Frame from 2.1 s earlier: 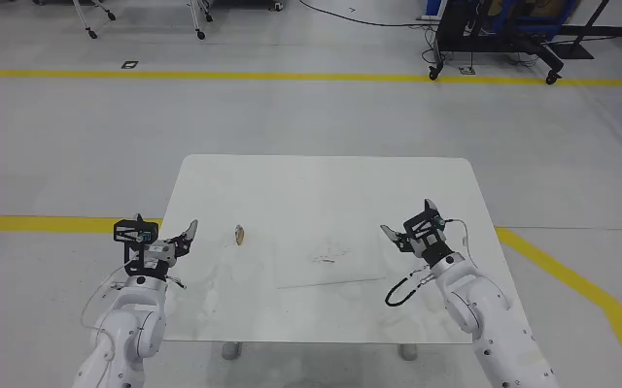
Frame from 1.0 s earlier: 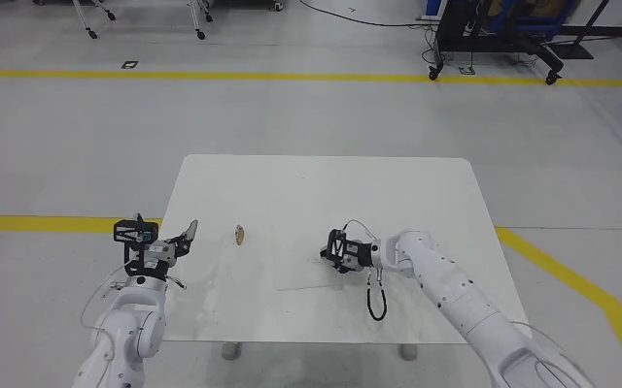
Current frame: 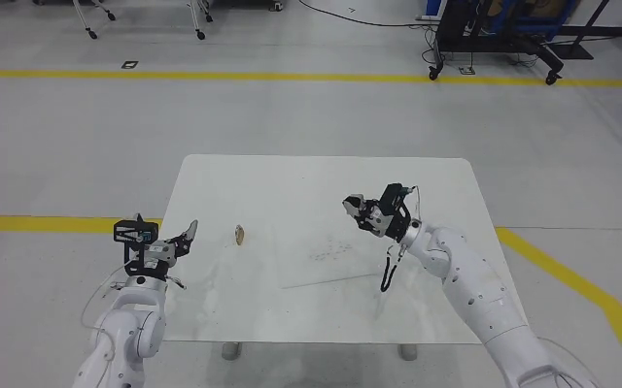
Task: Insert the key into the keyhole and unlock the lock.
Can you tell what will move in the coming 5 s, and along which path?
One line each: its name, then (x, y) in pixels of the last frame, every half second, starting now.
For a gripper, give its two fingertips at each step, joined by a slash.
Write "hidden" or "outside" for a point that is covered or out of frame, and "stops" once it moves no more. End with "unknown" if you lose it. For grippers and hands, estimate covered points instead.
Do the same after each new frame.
small silver key: (348, 210) (347, 207) (340, 206) (316, 205) (302, 209) (298, 210) (295, 210) (293, 210) (295, 215) (302, 228) (309, 241)
robot's left gripper: (140, 216)/(203, 223) (170, 211)/(215, 205) (194, 219)/(236, 219) (272, 225)/(257, 202) (296, 220)/(300, 215) (295, 215)/(298, 212) (292, 211)/(294, 209) (292, 209)/(292, 209) (290, 208)/(290, 208) (287, 207)/(287, 207) (303, 226)/(303, 226)
robot's right gripper: (343, 201)/(343, 201) (346, 195)/(346, 195) (343, 195)/(343, 195) (323, 189)/(323, 189) (303, 196)/(303, 196) (301, 196)/(301, 196) (299, 197)/(299, 197) (295, 198)/(295, 198) (292, 200)/(292, 201) (300, 204)/(296, 208) (327, 237)/(328, 223)

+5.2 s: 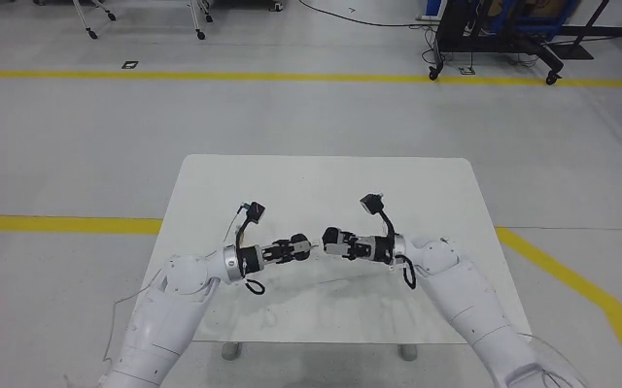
small silver key: (312, 246) (313, 252) (315, 258) (327, 252) (349, 233) (349, 233) (349, 233) (349, 233) (349, 233) (345, 230) (333, 222)
brass padlock: (239, 235) (239, 235) (239, 235) (239, 235) (239, 235) (239, 235) (239, 235) (242, 234) (245, 230) (254, 227) (266, 219)
robot's left gripper: (312, 244)/(312, 244) (316, 260)/(316, 260) (317, 261)/(317, 261) (308, 250)/(312, 250) (287, 219)/(287, 219) (219, 225)/(256, 249) (228, 226)/(252, 239) (240, 229)/(247, 233) (243, 226)/(244, 226) (250, 223)/(251, 223) (272, 204)/(272, 204)
robot's right gripper: (327, 249)/(324, 238) (320, 258)/(320, 257) (318, 263)/(318, 262) (321, 257)/(321, 257) (352, 233)/(352, 233) (352, 233)/(352, 233) (352, 233)/(352, 233) (352, 233)/(352, 233) (352, 233)/(352, 233) (352, 232)/(352, 232) (337, 216)/(337, 216)

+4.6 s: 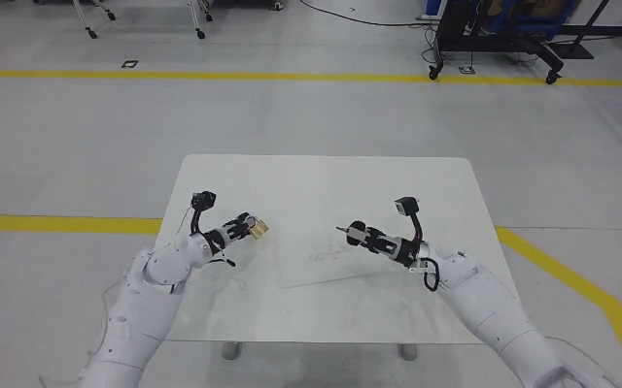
small silver key: (344, 230) (330, 221) (317, 211) (308, 210) (304, 215) (300, 219) stops
brass padlock: (257, 226) (268, 217) (280, 208) (284, 207) (282, 212) stops
robot's left gripper: (256, 219)/(257, 219) (272, 204)/(272, 204) (285, 201)/(284, 200) (295, 198)/(295, 197) (289, 206)/(289, 205) stops
robot's right gripper: (347, 230)/(346, 229) (337, 216)/(337, 216) (320, 215)/(320, 215) (314, 207)/(314, 207) (306, 215)/(306, 216) (307, 214)/(307, 214) (300, 225)/(300, 225) stops

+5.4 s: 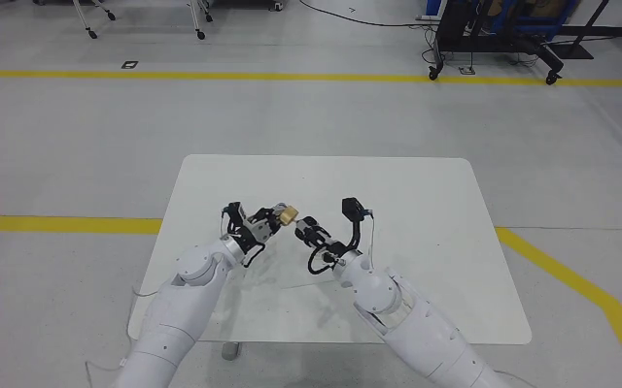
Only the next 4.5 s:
small silver key: (295, 221) (293, 220) (288, 217) (288, 218) (290, 219) (294, 220) (295, 225) (296, 230) (307, 251) (317, 273)
brass padlock: (287, 213) (284, 212) (281, 208) (281, 209) (283, 210) (287, 210) (287, 213) (290, 218) (304, 239) (318, 260)
robot's left gripper: (289, 205)/(289, 205) (289, 205)/(289, 205) (282, 200)/(282, 199) (284, 199)/(284, 199) (286, 200)/(285, 200) (290, 202)/(290, 202) (289, 200)/(289, 200) (291, 203)/(291, 203) (320, 247)/(320, 247) (307, 249)/(324, 245)
robot's right gripper: (299, 221)/(299, 222) (292, 218)/(298, 222) (290, 209)/(307, 232) (293, 215)/(290, 234) (291, 217)/(290, 223) (295, 218)/(295, 218) (305, 211)/(296, 228) (338, 193)/(324, 224) (360, 187)/(349, 216) (360, 187)/(349, 216)

